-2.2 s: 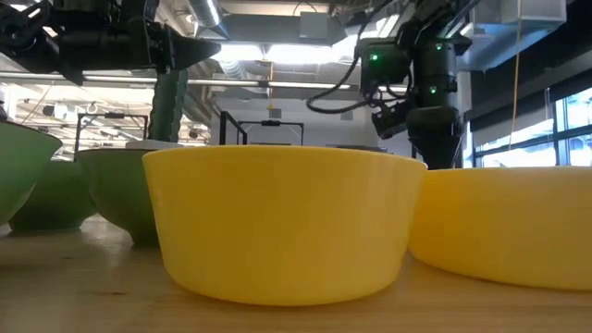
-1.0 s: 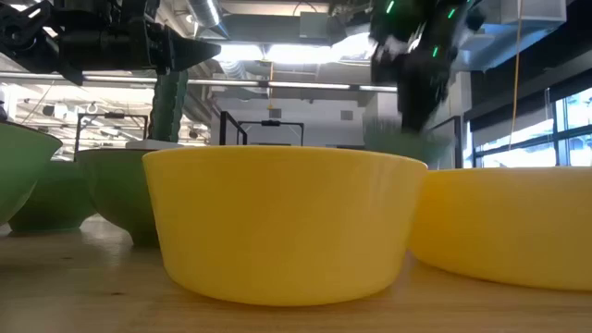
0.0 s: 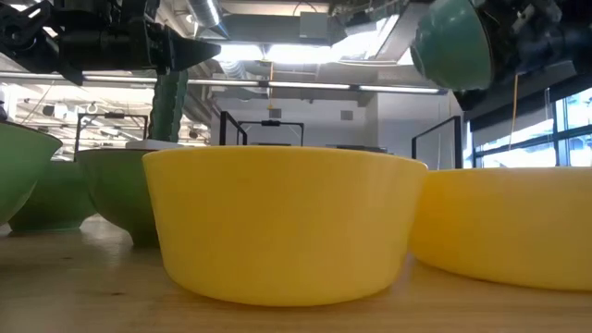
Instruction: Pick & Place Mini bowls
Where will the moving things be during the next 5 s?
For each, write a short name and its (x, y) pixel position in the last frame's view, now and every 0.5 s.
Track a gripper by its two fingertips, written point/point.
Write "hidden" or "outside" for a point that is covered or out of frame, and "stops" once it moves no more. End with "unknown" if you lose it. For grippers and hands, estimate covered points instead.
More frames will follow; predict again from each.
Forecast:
teal green mini bowl: (451, 43) (405, 24) (381, 62) (379, 132) hidden hidden hidden hidden hidden hidden hidden
robot's right gripper: (433, 46)/(432, 48) (406, 20)/(406, 20) (384, 55)/(385, 55) (378, 125)/(378, 125) (382, 157)/(382, 157) (382, 168)/(382, 169) (381, 168)/(381, 169) (380, 168)/(380, 169) (382, 169)/(382, 169) (380, 158)/(380, 158) (307, 26)/(305, 28)

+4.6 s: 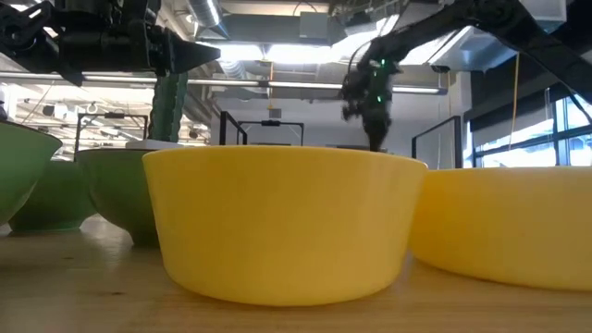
robot's left gripper: (220, 53)/(220, 53) (220, 59)/(220, 59) (221, 62)/(220, 62) (221, 67)/(221, 67) (221, 54)/(221, 54) (221, 49)/(221, 49) (219, 37)/(219, 37) (228, 43)/(228, 42) (191, 87)/(191, 86) (147, 96)/(146, 95) (141, 97)/(134, 85)
robot's right gripper: (369, 145)/(370, 145) (300, 5)/(300, 6) outside outside outside outside outside outside (497, 2)/(496, 2) (497, 3)/(496, 3) (496, 7)/(494, 7)

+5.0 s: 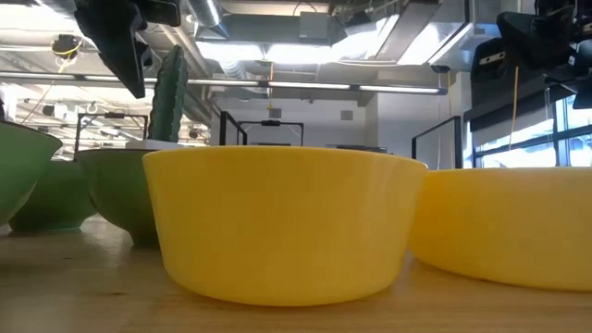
robot's left gripper: (141, 97)/(134, 85) (146, 99)/(140, 87) (147, 101)/(142, 88) (137, 120)/(129, 110) (137, 121)/(129, 110) (137, 121)/(130, 110) (139, 121)/(133, 111) (139, 121)/(132, 111) (139, 121)/(132, 111) (132, 121)/(125, 108) (89, 147)/(76, 137)

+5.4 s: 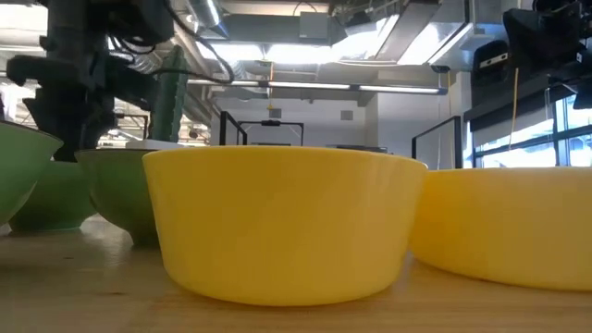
green mini bowl: (48, 196) (48, 196) (141, 143) (234, 90) (273, 94) (275, 134) (277, 158) hidden hidden hidden hidden
robot's left gripper: (80, 177)/(68, 174) (84, 199)/(75, 198) (113, 164)/(113, 164) (243, 45)/(243, 45) (270, 131)/(270, 131) (273, 149)/(274, 149) (276, 154)/(276, 154) (280, 161)/(281, 161) (273, 115)/(274, 111) (229, 25)/(228, 23) (207, 54)/(207, 54)
robot's right gripper: (503, 2)/(500, 4) (499, 5)/(495, 7) (498, 6)/(495, 8) (490, 9)/(487, 11) (489, 8)/(486, 10) (489, 7)/(487, 9) (490, 7)/(487, 8) (492, 6)/(489, 8) (494, 4)/(491, 6) (494, 3)/(491, 4) (458, 20)/(457, 22)

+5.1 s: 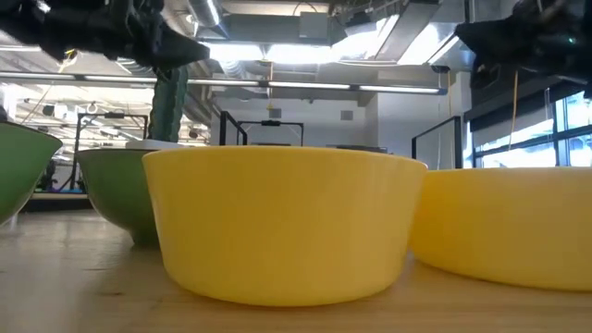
robot's left gripper: (210, 52)/(210, 52) (204, 91)/(204, 91) (205, 82)/(205, 81) (206, 76)/(206, 76) (204, 73)/(204, 73) (204, 73)/(204, 73) (204, 74)/(204, 73) (204, 77)/(203, 77) (203, 86)/(203, 85) (201, 98)/(201, 98) (199, 103)/(199, 103)
robot's right gripper: (450, 23)/(449, 24) (417, 44)/(416, 45) (324, 87)/(313, 100) (300, 141)/(285, 147) (309, 161)/(297, 167) (312, 181)/(301, 184) (313, 216)/(310, 216) (318, 180)/(318, 180) outside outside (484, 39)/(484, 39)

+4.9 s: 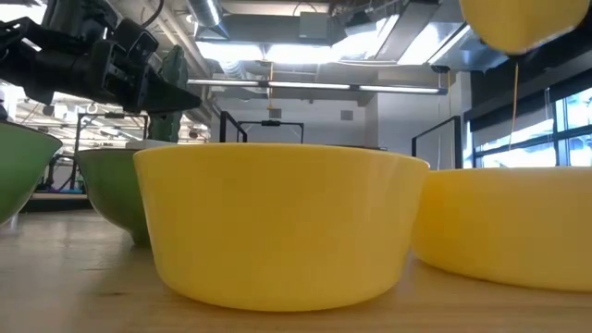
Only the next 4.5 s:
yellow mini bowl: (523, 7) (486, 9) (410, 26) (364, 70) (351, 115) (342, 145) (343, 151) hidden hidden hidden
robot's left gripper: (200, 102)/(199, 102) (194, 114)/(194, 114) (204, 70)/(204, 70) (204, 76)/(203, 76) (201, 93)/(201, 93) stops
robot's right gripper: (481, 26)/(481, 26) (454, 7)/(454, 7) (402, 10)/(402, 10) (343, 115)/(343, 115) (337, 141)/(337, 141) (341, 151)/(341, 151) stops

